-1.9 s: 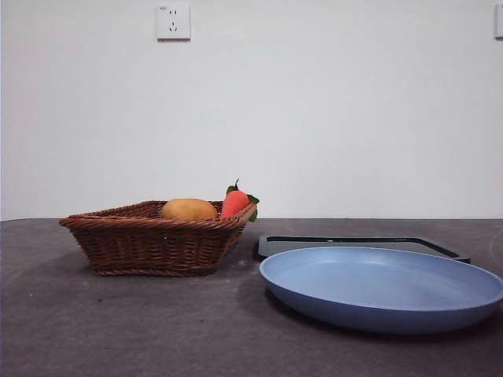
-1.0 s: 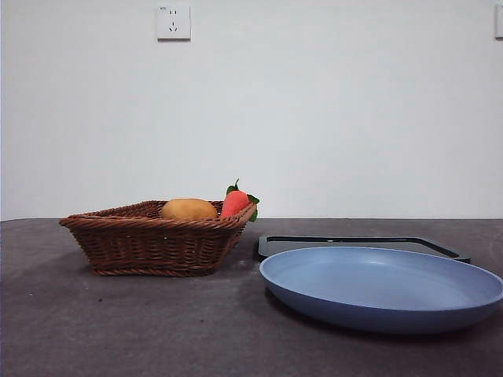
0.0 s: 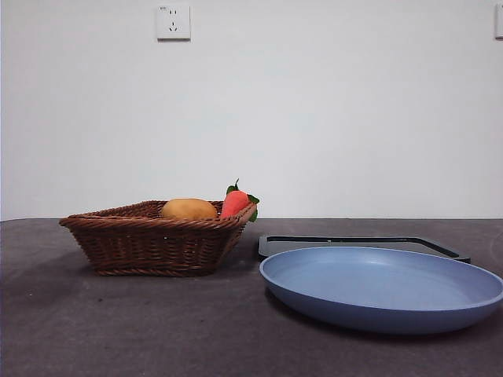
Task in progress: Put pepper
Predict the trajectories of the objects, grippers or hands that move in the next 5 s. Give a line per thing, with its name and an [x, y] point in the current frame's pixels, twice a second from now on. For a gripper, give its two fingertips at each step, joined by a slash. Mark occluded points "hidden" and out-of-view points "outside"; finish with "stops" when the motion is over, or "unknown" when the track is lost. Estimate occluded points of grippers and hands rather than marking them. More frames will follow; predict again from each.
blue plate: [382, 289] [382, 289] [382, 289] [377, 283] [381, 178] [398, 74] [398, 73] [398, 73] [398, 78] [384, 144] [333, 186]
green pepper: hidden hidden hidden hidden hidden hidden hidden hidden [181, 201] [228, 87] [277, 141]
left gripper: outside outside outside outside [40, 105]/[84, 69] [131, 174]/[175, 165] [136, 234]/[176, 228] [139, 248]/[171, 241] [161, 208]/[186, 208] [205, 91]/[237, 90] [255, 143]/[286, 146]
right gripper: outside [472, 122]/[501, 135] [443, 251]/[485, 266] [451, 270]/[460, 275] [457, 166]/[464, 170] [487, 65]/[494, 71] [487, 64]/[494, 71] [487, 64]/[494, 71] [486, 70]/[492, 76] [464, 138]/[470, 143] [413, 181]/[419, 184]

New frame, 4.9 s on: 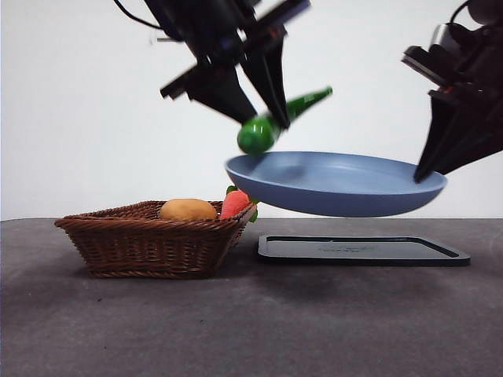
blue plate: [336, 183] [326, 195] [342, 195] [357, 198] [355, 229] [355, 238] stops
green pepper: [277, 123] [280, 185] [303, 186] [325, 190] [328, 221] [330, 231] stops
left gripper: [256, 126]/[286, 128] [253, 185]/[287, 191] outside outside outside outside outside outside outside outside outside
right gripper: [416, 181]/[421, 184] [407, 182]/[413, 185] [419, 187]/[424, 191] [428, 195]/[434, 198] [418, 228]/[424, 230] [424, 175]/[440, 183] [429, 125]/[454, 137] outside outside outside outside

